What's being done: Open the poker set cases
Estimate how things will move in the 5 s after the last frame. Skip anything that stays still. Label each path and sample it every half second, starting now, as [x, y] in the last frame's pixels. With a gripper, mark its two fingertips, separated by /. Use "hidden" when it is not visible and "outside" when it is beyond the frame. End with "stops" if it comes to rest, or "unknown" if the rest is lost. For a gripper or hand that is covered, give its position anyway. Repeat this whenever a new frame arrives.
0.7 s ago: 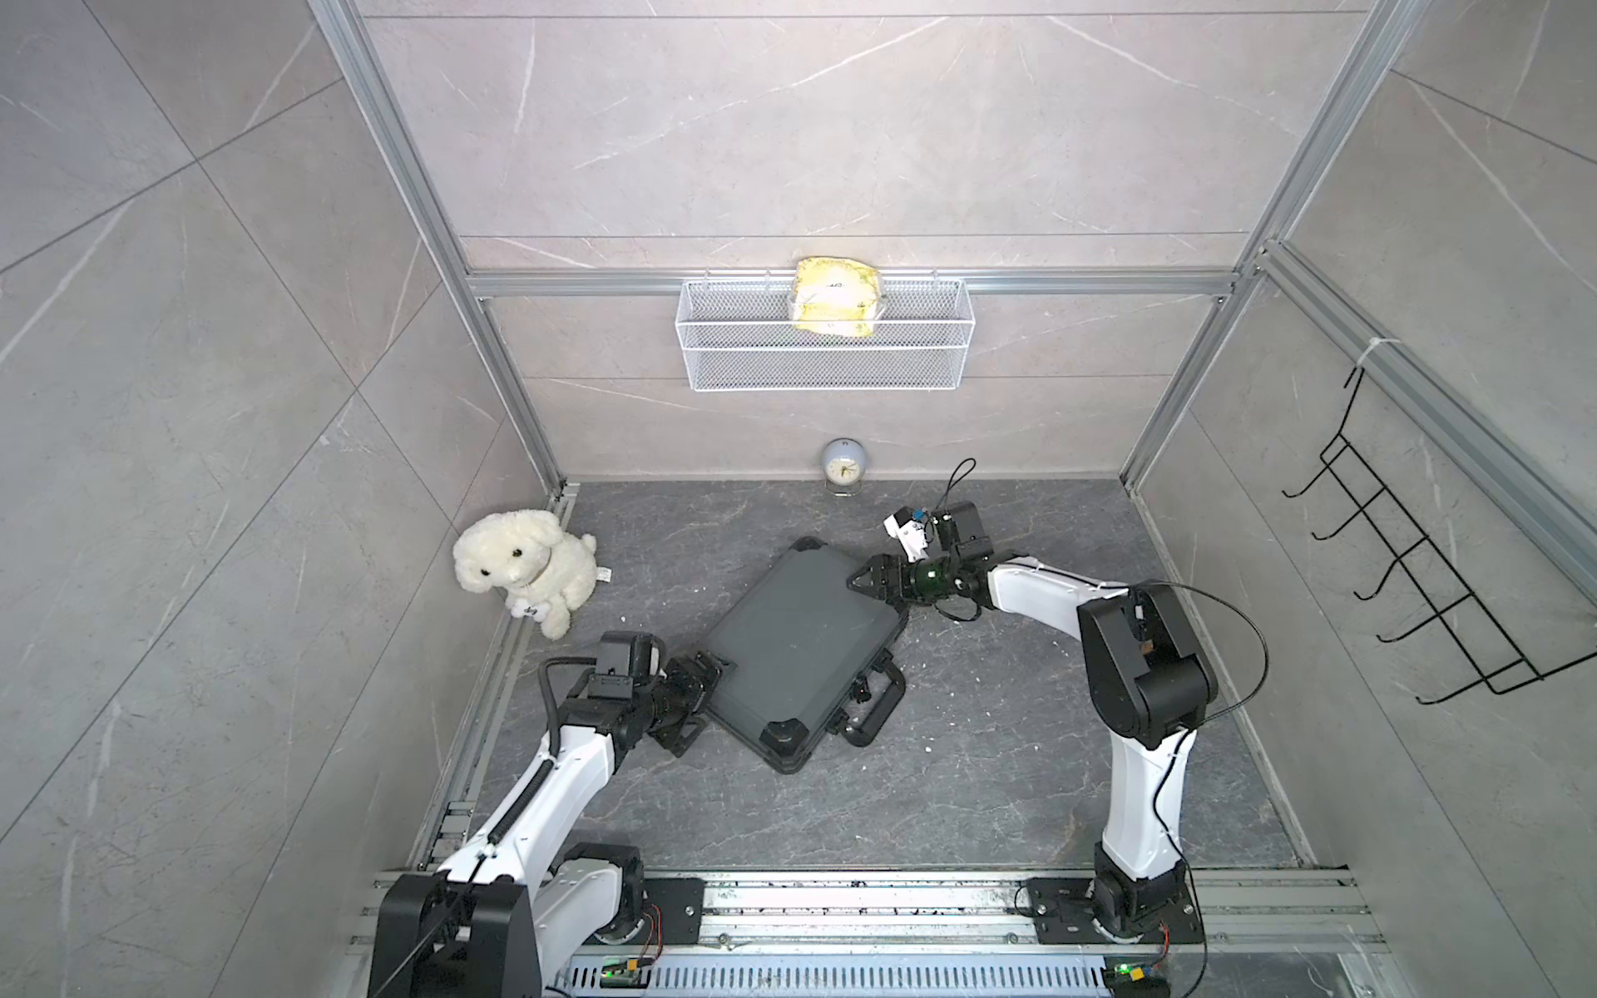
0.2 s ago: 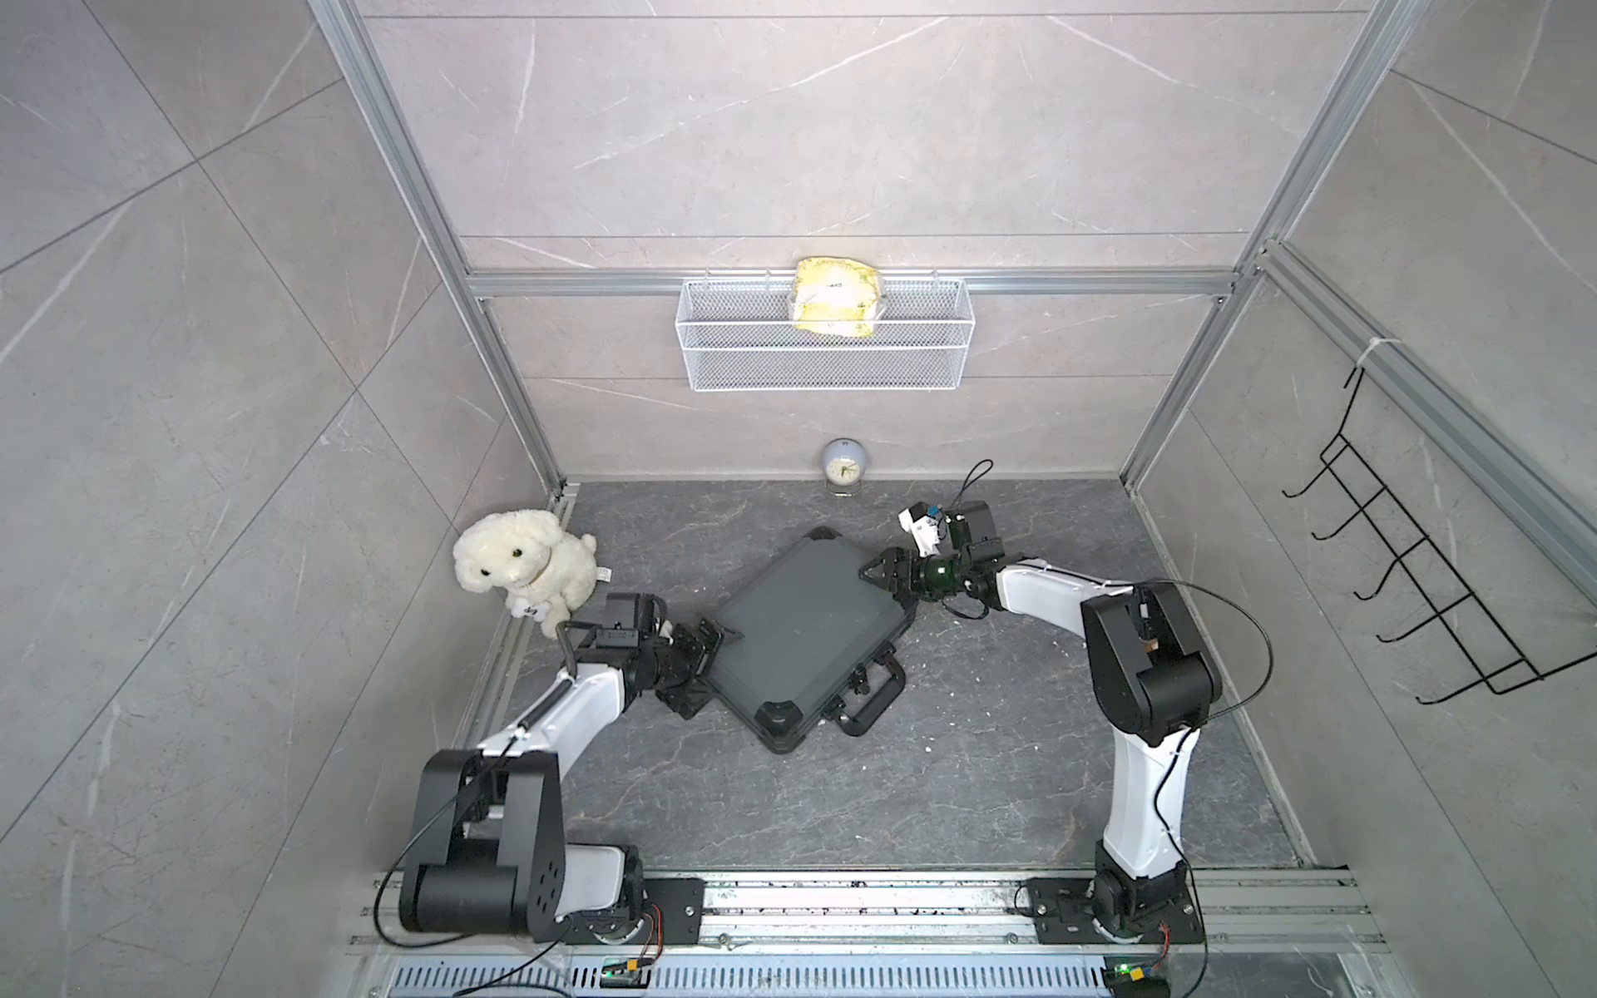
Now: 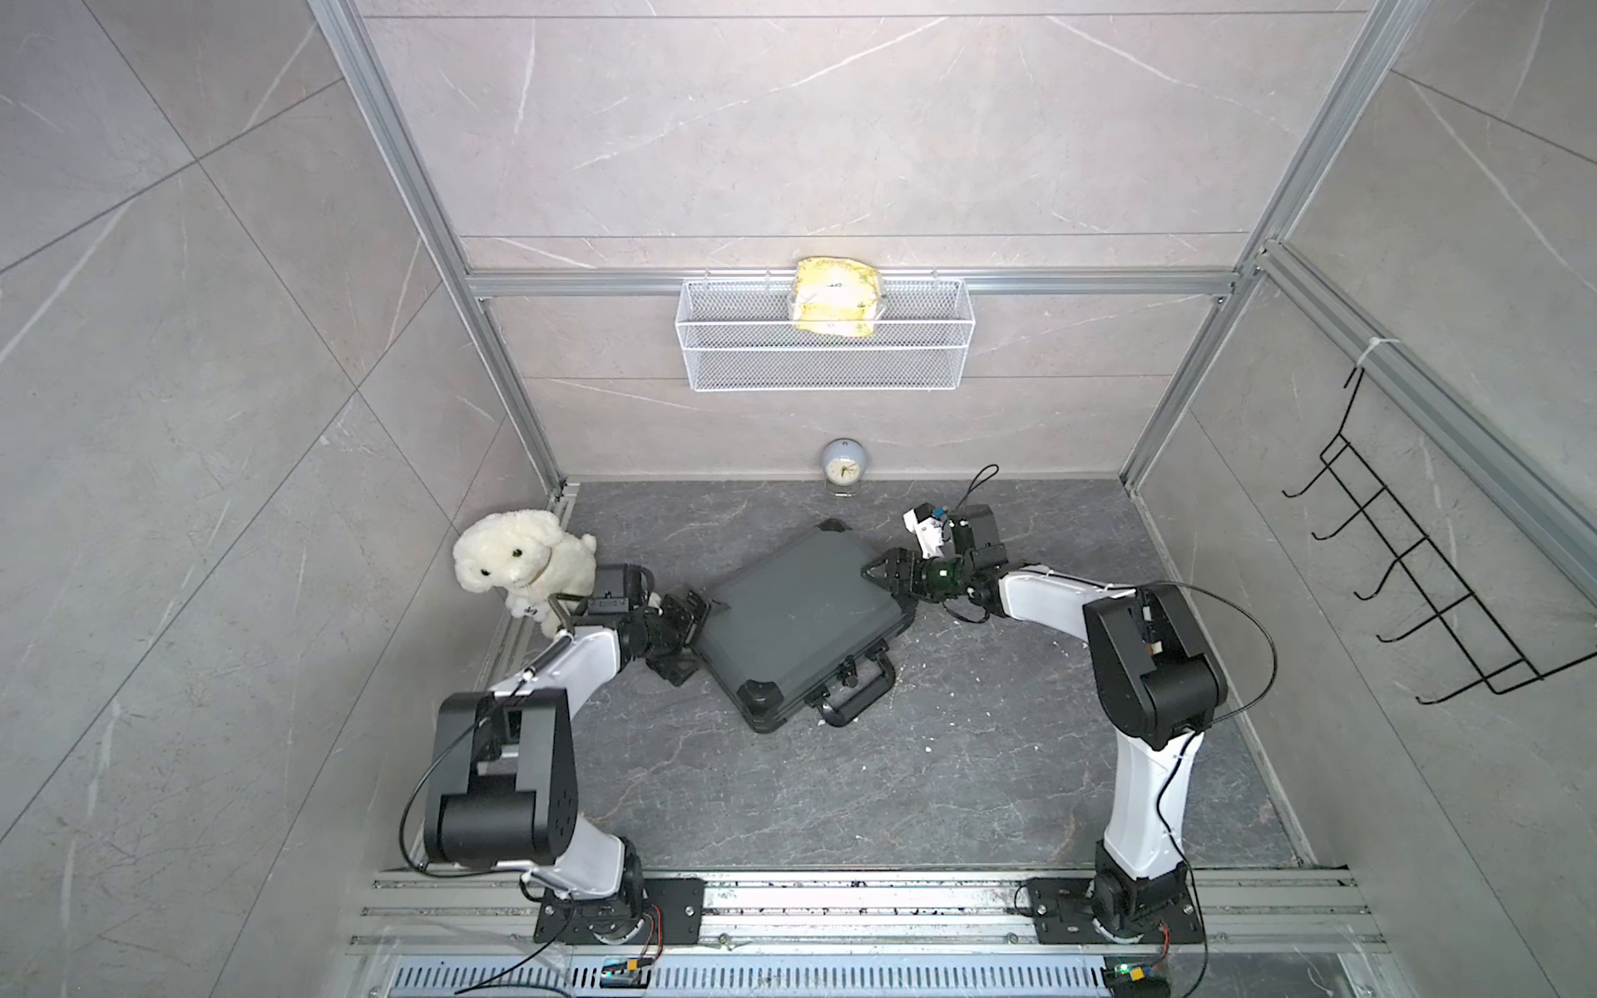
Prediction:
dark grey poker set case: [803, 626] [797, 608] [794, 596] [794, 596] [794, 596] [794, 596] [794, 596] [794, 596] [794, 596] [794, 594] [788, 583]
robot's left gripper: [706, 658]/[727, 608] [698, 572]/[721, 530] [692, 569]/[722, 528] [674, 564]/[721, 529] [738, 574]/[779, 545] [742, 568]/[779, 540] [729, 566]/[766, 535] [667, 629]/[699, 585] [681, 642]/[709, 597] [684, 630]/[708, 587] [675, 540]/[697, 498]
robot's right gripper: [861, 574]/[889, 583] [859, 587]/[889, 596] [858, 590]/[893, 600] [850, 634]/[885, 635] [801, 667]/[829, 668] [779, 652]/[806, 652] [778, 660]/[808, 661] [879, 595]/[917, 607] [866, 605]/[899, 621] [865, 595]/[893, 613] [854, 518]/[882, 543]

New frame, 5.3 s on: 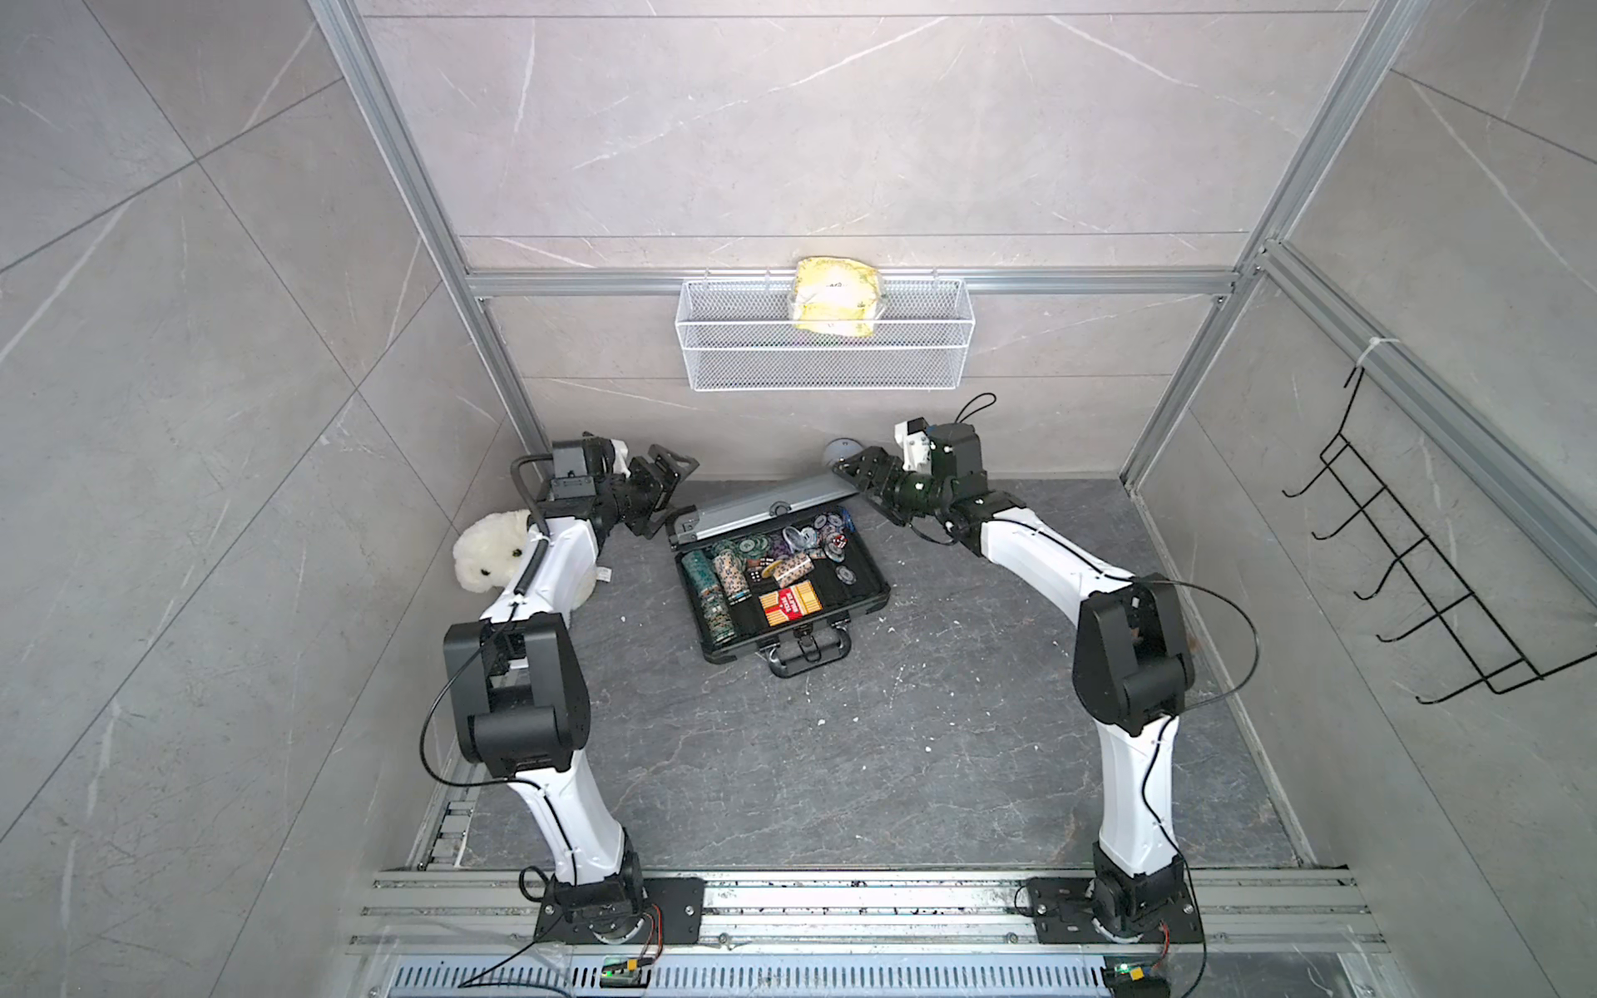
dark grey poker set case: [781, 574] [765, 534] [764, 531] [764, 531] [764, 531] [764, 531] [764, 531] [764, 531] [764, 531] [764, 531] [721, 546]
robot's left gripper: [674, 503]/[694, 462] [580, 527]/[598, 475] [641, 593]/[662, 545] [670, 605]/[693, 559] [674, 593]/[699, 551] [684, 602]/[721, 567] [666, 625]/[717, 598] [673, 625]/[723, 604] [673, 601]/[711, 573] [683, 605]/[720, 575] [630, 597]/[669, 562]
robot's right gripper: [834, 467]/[862, 494] [797, 409]/[824, 434] [800, 506]/[844, 514] [861, 513]/[905, 519] [877, 510]/[913, 526] [917, 548]/[958, 558] [925, 610]/[976, 606] [895, 578]/[939, 582] [840, 565]/[876, 571] [834, 573]/[875, 576] [777, 629]/[818, 621]

